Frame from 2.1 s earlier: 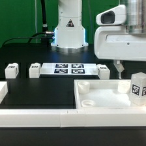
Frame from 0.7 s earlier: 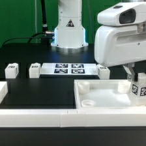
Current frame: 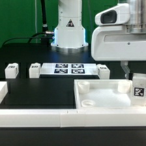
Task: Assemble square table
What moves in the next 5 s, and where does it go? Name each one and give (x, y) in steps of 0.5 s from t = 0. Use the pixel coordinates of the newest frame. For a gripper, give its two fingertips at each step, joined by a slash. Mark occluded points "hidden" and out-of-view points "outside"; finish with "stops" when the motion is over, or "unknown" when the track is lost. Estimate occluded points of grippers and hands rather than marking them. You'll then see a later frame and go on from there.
gripper: (134, 80)/outside (137, 79)/outside (132, 77)/outside (128, 78)/outside (129, 81)/outside (133, 82)/outside (136, 80)/outside (135, 79)/outside (137, 78)/outside (131, 77)/outside (127, 80)/outside

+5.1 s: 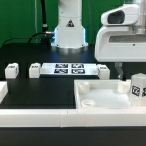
white square tabletop: (110, 96) (110, 96) (110, 96) (110, 96) (109, 95) (107, 94) stops
white table leg with tags: (139, 91) (139, 91) (139, 91) (139, 91) (137, 91) (135, 90) stops
gripper: (127, 80)/outside (130, 82)/outside (135, 82)/outside (137, 82)/outside (135, 81)/outside (132, 80)/(145, 82) (125, 77)/outside (116, 58)/outside (112, 61)/(141, 62) (102, 63)/(129, 63) (84, 69)/(108, 69)

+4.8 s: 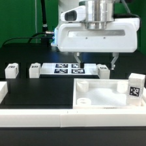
white table leg with tags: (103, 72) (103, 72) (103, 72) (103, 72) (103, 72) (103, 72) (103, 72) (102, 72) (101, 72) (95, 67) (92, 58)
gripper: (87, 68)/(112, 68) (84, 69)/(109, 69) (91, 69)/(113, 69) (93, 69)/(114, 70) (92, 67)/(113, 68) (93, 69)/(114, 70) (91, 70)/(112, 72) (92, 72)/(112, 74) (95, 73)/(109, 74) (95, 73)/(103, 73) (88, 59)/(98, 60)

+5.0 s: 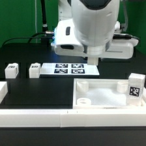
white square tabletop: (107, 95) (107, 95) (107, 95) (107, 95) (107, 95) (107, 95) (107, 95) (107, 95) (107, 95) (107, 95) (104, 95)
white table leg with tags: (135, 90) (135, 90) (135, 90) (135, 90) (135, 90) (135, 90) (135, 90) (135, 90) (135, 90) (135, 90) (132, 90)
white table leg with tags: (92, 58) (94, 60) (98, 57) (94, 63) (91, 66) (91, 67) (89, 69) (85, 72) (86, 78) (86, 85) (84, 87)
gripper: (88, 59)/(98, 60) (88, 63)/(99, 63) (92, 57)/(104, 57) (88, 59)/(101, 59) (84, 62)/(97, 62) (85, 63)/(99, 63) (80, 63)/(94, 63) (79, 68)/(92, 68) (79, 76)/(93, 77) (80, 80)/(93, 80) (76, 82)/(89, 83)

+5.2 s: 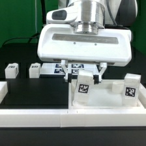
gripper: (74, 82)/(93, 83) (74, 70)/(105, 71) (77, 65)/(109, 65) (68, 70)/(101, 69) (72, 70)/(103, 68) (67, 76)/(98, 74) (73, 77)/(92, 76) (76, 77)/(90, 77) (74, 77)/(87, 78) (77, 76)/(85, 79) (77, 75)/(91, 81)

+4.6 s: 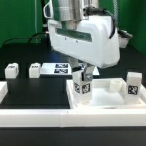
white square tabletop: (102, 95) (102, 95) (102, 95) (102, 95) (103, 95) (104, 95) (106, 95) (108, 96) (110, 96) stops
white table leg with tags: (133, 89) (133, 89) (133, 89) (133, 89) (133, 89) (134, 89) (136, 90) (138, 91) (140, 91) stops
white table leg with tags: (82, 87) (84, 88) (84, 88) (84, 88) (84, 88) (83, 89) (83, 89) (85, 88) (89, 89) stops
gripper: (78, 76)/(86, 80) (77, 74)/(95, 81) (72, 76)/(100, 80) (69, 80)/(100, 77) (67, 81)/(96, 77) (75, 80)/(89, 78) (74, 78)/(88, 79) (79, 77)/(89, 80) (86, 76)/(91, 80) (83, 74)/(96, 81) (77, 76)/(103, 81)

